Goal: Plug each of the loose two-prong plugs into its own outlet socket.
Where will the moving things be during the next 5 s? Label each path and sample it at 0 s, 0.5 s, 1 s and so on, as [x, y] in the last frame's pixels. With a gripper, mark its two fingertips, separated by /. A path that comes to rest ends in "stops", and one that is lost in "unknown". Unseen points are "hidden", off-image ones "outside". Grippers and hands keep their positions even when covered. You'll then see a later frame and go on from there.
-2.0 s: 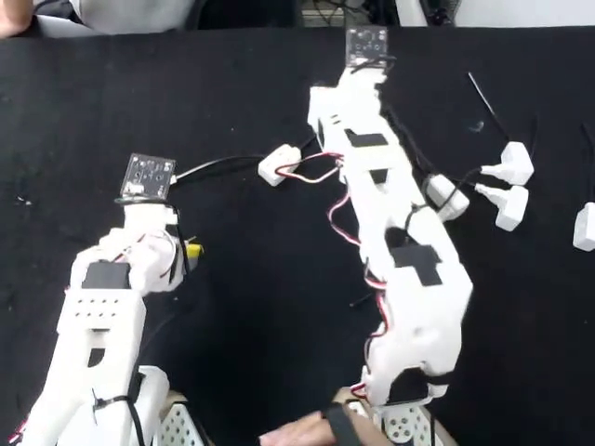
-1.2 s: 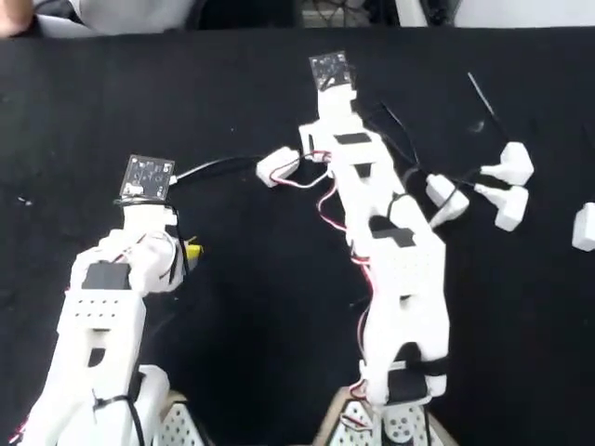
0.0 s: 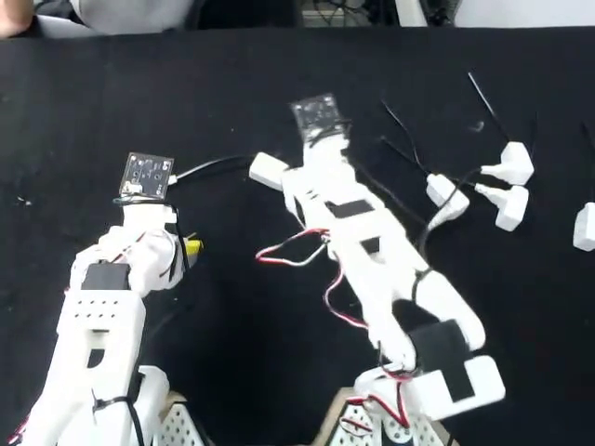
white outlet socket with black cord: [272, 173] [271, 173] [271, 173] [271, 173] [271, 173] [271, 173] [263, 182] [255, 195] [259, 219] [266, 247] [273, 274]
right gripper: [303, 216]/[324, 206] [289, 217]/[313, 215] [282, 271]/[304, 260] [276, 233]/[298, 218] [271, 194]/[293, 177] [269, 193]/[290, 175] [260, 202]/[280, 183] [249, 215]/[268, 193] [258, 237]/[267, 214] [272, 261]/[269, 237] [285, 285]/[271, 260]

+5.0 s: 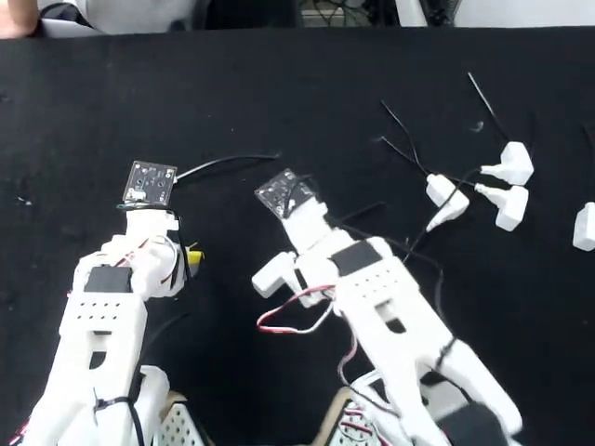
white outlet socket with black cord: [273, 274] [270, 269] [267, 264] [263, 258] [263, 258] [263, 258] hidden [200, 258] [209, 274] [207, 275] [196, 277]
left gripper: [192, 265]/[177, 268] [216, 270]/[196, 263] [239, 275]/[216, 259] [262, 281]/[236, 255] [267, 282]/[245, 252] [269, 276]/[249, 250] [251, 267]/[224, 252] [214, 264]/[184, 261] [219, 251]/[188, 247] [223, 231]/[208, 229] [201, 228]/[191, 228]
right gripper: [285, 285]/[271, 260] [315, 286]/[311, 264] [345, 286]/[351, 268] [375, 286]/[391, 271] stops

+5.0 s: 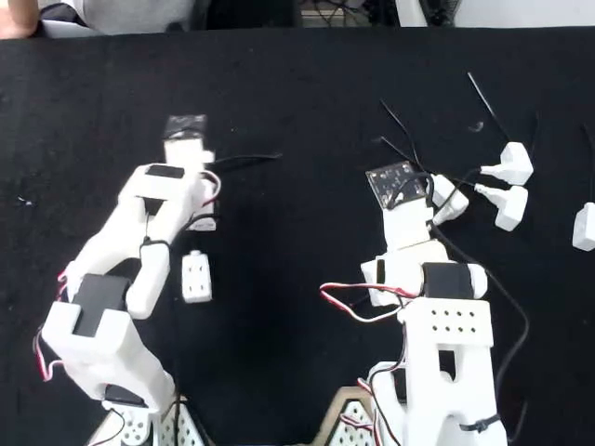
white outlet socket with black cord: [196, 277] [195, 305] [177, 336] [170, 340] [170, 340] [197, 335] [238, 320] [250, 312] [246, 312] [242, 323] hidden
left gripper: [201, 228]/[191, 228] [187, 249]/[175, 250] [174, 276]/[162, 275] [173, 295]/[149, 297] [150, 328]/[138, 326] [182, 337]/[172, 337] [221, 325]/[210, 327] [226, 302]/[214, 304] [218, 259]/[203, 263] [203, 270]/[189, 274] [168, 298]/[155, 302]
right gripper: [375, 290]/[391, 275] [375, 290]/[391, 275] [375, 290]/[391, 275] [375, 290]/[391, 275] [375, 290]/[391, 275] [375, 290]/[391, 275] [375, 290]/[391, 275] [375, 290]/[391, 275] [375, 290]/[391, 275] [363, 292]/[381, 277] [303, 321]/[321, 297]

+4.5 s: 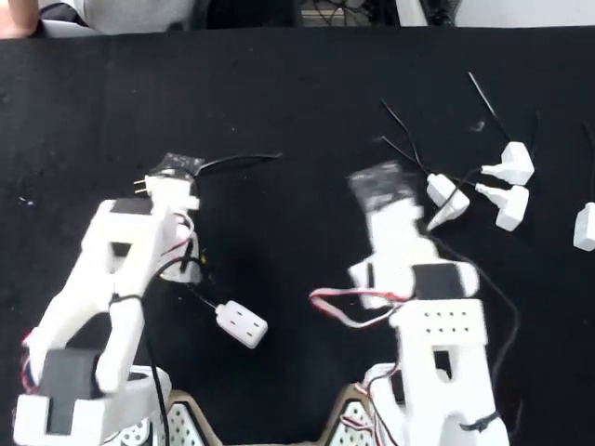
white outlet socket with black cord: [242, 323] hidden hidden hidden hidden hidden hidden [263, 299] stops
white two-prong plug with black cord: [158, 183] [158, 183] [158, 183] [158, 183] [158, 183] [158, 183] [158, 183] [158, 183] [158, 183] [159, 187] [161, 195]
left gripper: [203, 270]/[189, 274] [168, 298]/[155, 302] [133, 325]/[122, 331] [133, 325]/[122, 331] [133, 325]/[122, 331] [133, 325]/[122, 331] [118, 287]/[105, 293] [110, 217]/[91, 224] [145, 184]/[120, 190] [167, 170]/[138, 175] [168, 181]/[142, 183]
right gripper: [363, 292]/[381, 277] [303, 321]/[321, 297] [243, 349]/[261, 317] [244, 343]/[261, 315] [260, 334]/[268, 304] [269, 326]/[275, 296] [277, 311]/[287, 284] [297, 304]/[311, 282] [308, 311]/[323, 292] [315, 316]/[330, 297] [315, 316]/[330, 297]

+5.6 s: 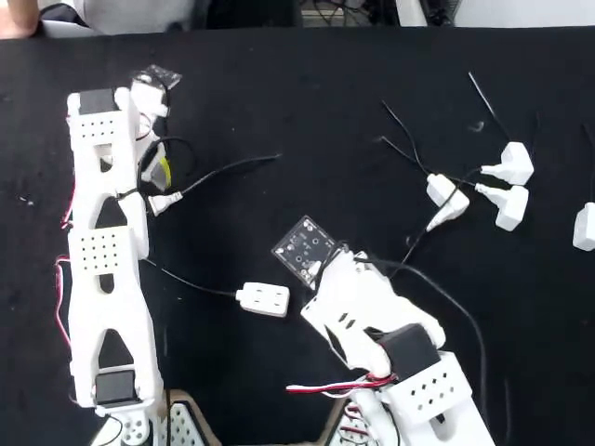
white two-prong plug with black cord: [163, 202] [169, 199] [174, 198] hidden hidden hidden [275, 265] stops
left gripper: [165, 188]/[141, 181] [178, 212]/[157, 192] [177, 205]/[165, 193] [224, 231]/[212, 219] [272, 257]/[258, 244] [276, 269]/[260, 255] [250, 271]/[232, 255] [202, 294]/[181, 286] [168, 305]/[146, 306] [175, 294]/[157, 292] [184, 286]/[170, 281]
right gripper: [315, 316]/[330, 297] [315, 316]/[330, 297] [315, 316]/[330, 297] [339, 302]/[357, 288] [363, 289]/[384, 278] [374, 288]/[397, 277] [377, 295]/[400, 283] [338, 295]/[357, 278] [294, 283]/[309, 262] [276, 275]/[286, 253] [274, 273]/[279, 253]

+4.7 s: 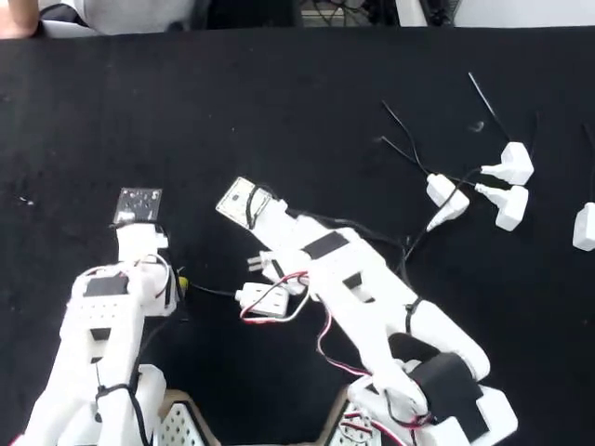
white two-prong plug with black cord: [272, 261] [272, 262] [270, 255] [269, 250] [268, 249] [290, 255] [296, 256] [297, 256] [296, 256] [297, 255] [297, 250]
right gripper: [271, 274]/[279, 252] [276, 272]/[280, 253] [274, 265]/[278, 247] [271, 260]/[276, 242] [273, 260]/[277, 241] [295, 267]/[299, 247] [298, 267]/[303, 249] [300, 270]/[304, 249] [298, 272]/[302, 249] [299, 266]/[303, 247] [298, 260]/[302, 242]

